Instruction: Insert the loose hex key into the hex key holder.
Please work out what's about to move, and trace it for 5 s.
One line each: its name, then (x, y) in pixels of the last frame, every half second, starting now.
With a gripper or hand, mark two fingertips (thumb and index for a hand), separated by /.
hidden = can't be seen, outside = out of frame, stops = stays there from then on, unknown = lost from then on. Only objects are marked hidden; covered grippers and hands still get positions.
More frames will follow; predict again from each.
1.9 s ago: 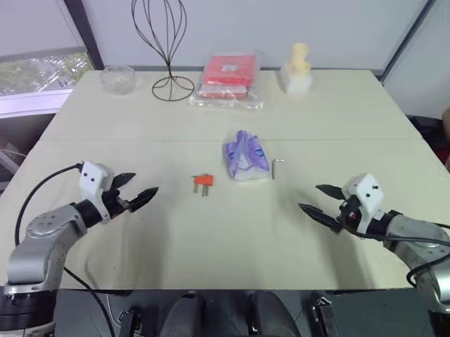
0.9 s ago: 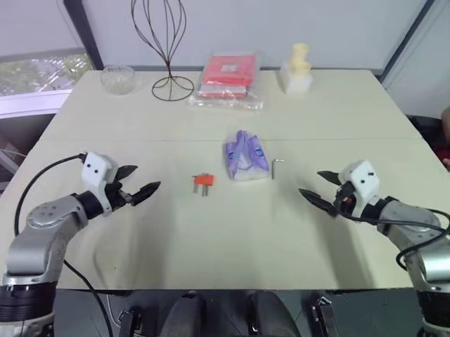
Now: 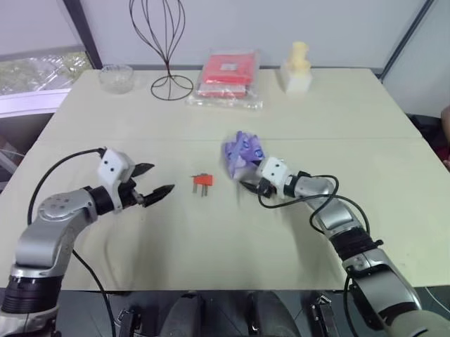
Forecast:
purple tissue pack: (244, 156) (248, 139) (327, 127) (355, 148) (354, 153) (351, 152) (347, 151) stops
orange hex key holder: (203, 182) (203, 182) (202, 182) (202, 182) (200, 182) (197, 183) (192, 184) (190, 185) (190, 185) (186, 186) (193, 159)
silver hex key: hidden hidden (274, 166) (274, 166) hidden hidden (265, 165) stops
left gripper: (155, 165)/(175, 185) (159, 170)/(178, 192) (171, 176)/(188, 200) (178, 175)/(194, 199) (167, 173)/(183, 197) (152, 171)/(167, 196) (150, 178)/(167, 203) (151, 180)/(168, 204) (154, 181)/(172, 204) (155, 180)/(174, 204) (176, 153)/(193, 174)
right gripper: (250, 162)/(239, 181) (253, 151)/(246, 157) (323, 138)/(317, 142) (366, 138)/(341, 146) (307, 143)/(284, 159) (224, 148)/(211, 173) (210, 162)/(201, 187) (205, 169)/(197, 195) (203, 172)/(192, 196) (193, 181)/(189, 191) (199, 151)/(200, 163)

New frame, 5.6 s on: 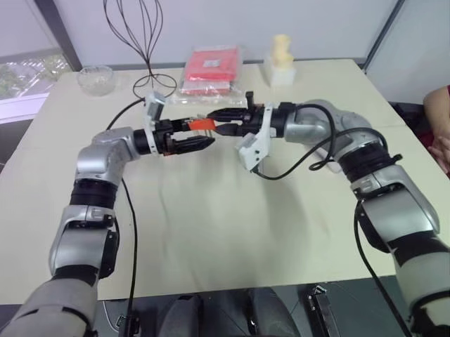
purple tissue pack: (342, 149) (342, 149) (342, 149) (343, 149) (343, 148) (345, 148) (352, 150) (351, 150) (345, 151) stops
orange hex key holder: (201, 126) (204, 127) (206, 127) (207, 127) (209, 128) (207, 129) (201, 148) (205, 152) (205, 158) (205, 154) (220, 124)
silver hex key: (261, 164) (261, 164) (261, 164) (261, 164) (262, 164) hidden (270, 164) (269, 165) (264, 166) hidden (233, 69)
left gripper: (200, 121)/(215, 139) (208, 125)/(216, 132) (213, 126)/(218, 130) (214, 126)/(219, 129) (216, 124)/(221, 127) (214, 127)/(219, 130) (209, 146)/(213, 150) (212, 150)/(216, 153) (212, 156)/(216, 159) (212, 153)/(216, 156) (227, 122)/(232, 126)
right gripper: (207, 116)/(213, 129) (208, 116)/(215, 130) (210, 116)/(216, 130) (212, 115)/(217, 130) (212, 116)/(218, 131) (221, 116)/(229, 147) (274, 138)/(250, 157) (274, 154)/(249, 171) (267, 161)/(261, 164) (260, 140)/(255, 143) (233, 55)/(229, 56)
human hand: (439, 138)/(428, 148) (439, 138)/(428, 148) (439, 138)/(428, 148) (440, 138)/(428, 148) (440, 138)/(429, 148) (441, 139)/(430, 150) (446, 144)/(437, 154) (446, 144)/(436, 154) (438, 143)/(427, 153) stops

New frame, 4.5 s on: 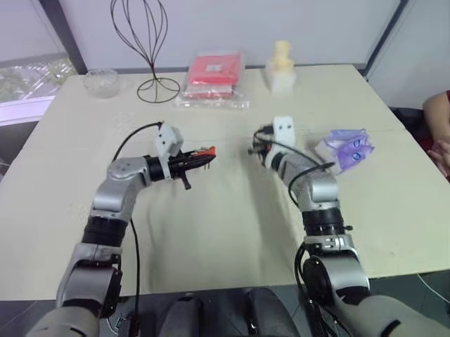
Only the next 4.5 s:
orange hex key holder: (205, 154) (220, 124) (223, 112) (222, 110) (222, 109) (222, 112) (221, 122) (216, 139) (211, 157) (209, 178)
silver hex key: hidden (233, 69) (227, 70) (229, 72) (231, 73) (232, 79) (229, 94) (222, 123) (216, 153) (214, 179)
left gripper: (212, 153)/(216, 156) (227, 122)/(232, 126) (231, 110)/(236, 113) (230, 107)/(235, 110) (230, 106)/(235, 109) (230, 110)/(235, 113) (229, 120)/(234, 123) (223, 138)/(228, 140) (217, 155)/(222, 158) (214, 176)/(219, 178)
right gripper: (260, 140)/(255, 143) (233, 55)/(229, 56) (227, 58)/(223, 59) (228, 59)/(225, 60) (231, 60)/(227, 61) (234, 66)/(230, 68) (231, 79)/(226, 82) (237, 99)/(226, 109) (243, 120)/(226, 136) (247, 132)/(228, 152)

